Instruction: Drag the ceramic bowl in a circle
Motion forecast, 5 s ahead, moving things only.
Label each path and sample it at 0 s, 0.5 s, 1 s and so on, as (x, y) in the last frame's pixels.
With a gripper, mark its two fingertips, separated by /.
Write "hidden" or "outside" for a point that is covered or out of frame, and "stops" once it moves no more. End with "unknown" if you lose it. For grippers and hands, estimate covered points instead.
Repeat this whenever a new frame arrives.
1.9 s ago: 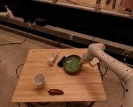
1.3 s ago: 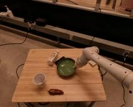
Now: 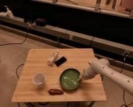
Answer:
green ceramic bowl: (70, 80) (74, 79) (79, 80) (82, 78) (85, 76) (86, 72) (86, 69) (85, 66) (82, 64) (78, 63) (72, 65)
robot's right gripper: (82, 81)/(80, 80) (85, 83)/(83, 81) (90, 84)/(88, 83) (90, 84)/(88, 83) (95, 82)/(93, 80) (96, 77)/(94, 76) (96, 75)/(94, 73) (94, 72)/(92, 70) (92, 69)/(90, 68) (87, 68)/(85, 66) (82, 68)/(80, 67)

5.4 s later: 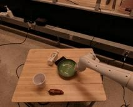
green ceramic bowl: (67, 68) (69, 77) (72, 82) (79, 83) (86, 76) (87, 70) (86, 65) (80, 63) (73, 65) (70, 70) (70, 76)
robot's right gripper: (77, 72)/(75, 72) (76, 80)/(74, 80) (84, 85)/(81, 84) (90, 86)/(88, 85) (98, 80)/(96, 79) (98, 73)/(96, 72) (97, 69)/(94, 68) (89, 67)/(87, 66) (83, 68)/(81, 67) (78, 72)/(76, 71) (78, 79)/(76, 78)

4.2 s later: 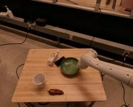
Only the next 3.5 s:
green ceramic bowl: (70, 67) (70, 73) (71, 79) (76, 81) (85, 77) (87, 71) (85, 66) (78, 65)
robot's right gripper: (80, 70)/(78, 69) (78, 74)/(75, 73) (80, 81)/(77, 81) (88, 83)/(85, 83) (97, 81)/(94, 80) (101, 74)/(98, 73) (96, 69)/(94, 68) (88, 69)/(86, 68)

